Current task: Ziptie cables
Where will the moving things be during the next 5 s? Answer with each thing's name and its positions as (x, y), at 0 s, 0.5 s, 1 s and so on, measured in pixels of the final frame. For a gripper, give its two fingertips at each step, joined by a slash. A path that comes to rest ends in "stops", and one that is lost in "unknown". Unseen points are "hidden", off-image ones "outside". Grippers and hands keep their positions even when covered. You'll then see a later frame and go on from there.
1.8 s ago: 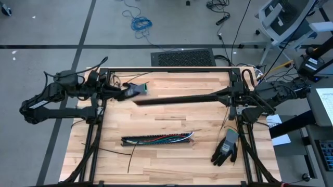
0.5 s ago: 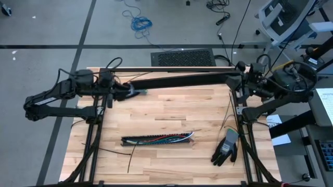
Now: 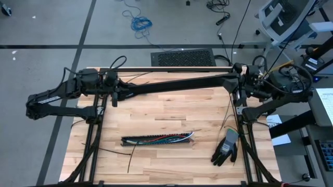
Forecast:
long black duct cover: (180, 85) (180, 84) (176, 82) (172, 83) (162, 73) (162, 76) (170, 93) (178, 111) (179, 111) (181, 111) (183, 112)
robot's left gripper: (137, 88)/(138, 91) (140, 89)/(140, 90) (139, 85)/(139, 85) (137, 81)/(137, 81) (137, 80)/(137, 80) (139, 84)/(140, 84) (153, 105)/(153, 105) (157, 110)/(157, 110) (157, 108)/(157, 108) (158, 107)/(158, 107) (161, 108)/(161, 108)
robot's right gripper: (215, 77)/(215, 77) (215, 78)/(215, 78) (210, 84)/(210, 81) (209, 91)/(211, 85) (219, 99)/(219, 93) (218, 93)/(218, 88) (189, 111)/(190, 101) (178, 112)/(179, 103) (174, 113)/(174, 101) (174, 114)/(174, 103) (174, 116)/(174, 105)

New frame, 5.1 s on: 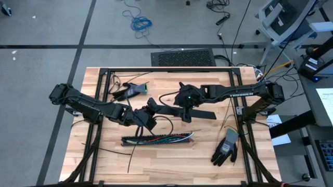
long black duct cover: (184, 112) (184, 113) (187, 113) (186, 118) (188, 119) (188, 118) (188, 118) (190, 118) (198, 121) (204, 127) (199, 135)
robot's left gripper: (161, 108)/(161, 108) (161, 108)/(161, 108) (163, 109)/(163, 109) (164, 113)/(164, 113) (165, 111)/(165, 111) (165, 109)/(165, 109) (165, 109)/(165, 109) (167, 109)/(166, 109) (165, 108)/(165, 109) (133, 88)/(134, 89) (128, 89)/(129, 90)
robot's right gripper: (174, 116)/(174, 105) (175, 116)/(175, 107) (177, 117)/(177, 109) (180, 120)/(180, 112) (180, 121)/(180, 113) (181, 122)/(180, 114) (181, 121)/(180, 114) (182, 121)/(181, 115) (188, 122)/(187, 116) (195, 132)/(194, 125) (188, 139)/(188, 132)

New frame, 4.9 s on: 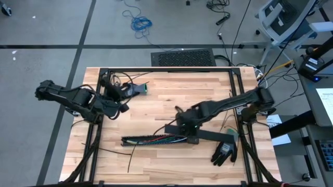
long black duct cover: (199, 134) (196, 137) (192, 136) (189, 138) (186, 137) (189, 134) (191, 131) (192, 133) stops
robot's left gripper: (127, 86)/(128, 88) (126, 93)/(127, 95) (128, 95)/(129, 97) (128, 95)/(129, 97) (128, 96)/(129, 97) (129, 97)/(129, 98) (133, 113)/(134, 115) (134, 116)/(134, 118) (136, 117)/(136, 119) (151, 123)/(151, 125) (157, 136)/(157, 136)
robot's right gripper: (188, 137)/(188, 130) (183, 141)/(183, 134) (180, 141)/(179, 134) (179, 143)/(178, 135) (176, 142)/(175, 135) (181, 139)/(179, 131) stops

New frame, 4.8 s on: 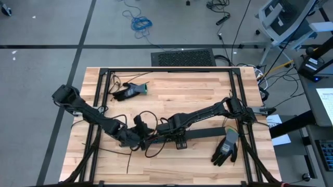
robot's left gripper: (154, 131)/(154, 131) (162, 140)/(162, 140) (162, 138)/(162, 138) (163, 139)/(163, 139) (162, 140)/(162, 140) (162, 140)/(162, 140) (163, 137)/(163, 137) (139, 124)/(139, 124) (116, 140)/(116, 140) (114, 143)/(114, 143) (117, 144)/(117, 144)
robot's right gripper: (180, 140)/(179, 132) (180, 140)/(179, 132) (180, 140)/(179, 132) (181, 140)/(180, 132) (181, 141)/(179, 132) (184, 140)/(181, 129) (180, 126)/(180, 115) (190, 111)/(191, 99) (211, 116)/(212, 115) (209, 112)/(209, 112) (218, 100)/(218, 100)

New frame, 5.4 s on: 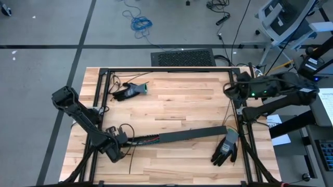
black zip tie: (132, 157) (136, 158) (136, 158) (136, 158) (135, 158) (135, 158) (134, 158) (134, 158) (134, 158) (138, 158) (139, 158)
robot's right gripper: (223, 92)/(223, 92) (234, 92)/(234, 92) (219, 121)/(219, 121) (232, 126)/(232, 126) (233, 125)/(233, 125) (228, 128)/(228, 128) (225, 128)/(225, 128) (232, 126)/(232, 126) (229, 129)/(229, 129) (229, 129)/(229, 129) (237, 131)/(237, 131)

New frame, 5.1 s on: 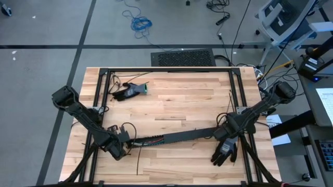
long black duct cover: (197, 134) (197, 134) (193, 135) (190, 136) (188, 138) (186, 139) (187, 139) (191, 139) stops
black slotted duct with colored cables: (160, 139) (160, 139) (156, 140) (153, 141) (151, 141) (149, 142) (150, 142) (154, 141) stops
black zip tie: (139, 158) (139, 158) (134, 158) (130, 158) (127, 156) (124, 156) (125, 155) (130, 155) stops
robot's left gripper: (122, 142)/(122, 142) (122, 142)/(122, 142) (122, 142)/(122, 142) (120, 140)/(120, 140) (119, 139)/(119, 139) (118, 138)/(118, 138) (119, 139)/(119, 139) (120, 140)/(120, 140) (116, 143)/(116, 143) (131, 135)/(131, 135) (149, 125)/(150, 129)
robot's right gripper: (236, 131)/(236, 131) (236, 129)/(236, 129) (230, 130)/(230, 130) (224, 134)/(224, 134) (221, 135)/(221, 135) (220, 136)/(220, 136) (222, 137)/(222, 137) (226, 137)/(226, 137) (234, 136)/(234, 136) (233, 126)/(233, 126) (201, 121)/(205, 117)

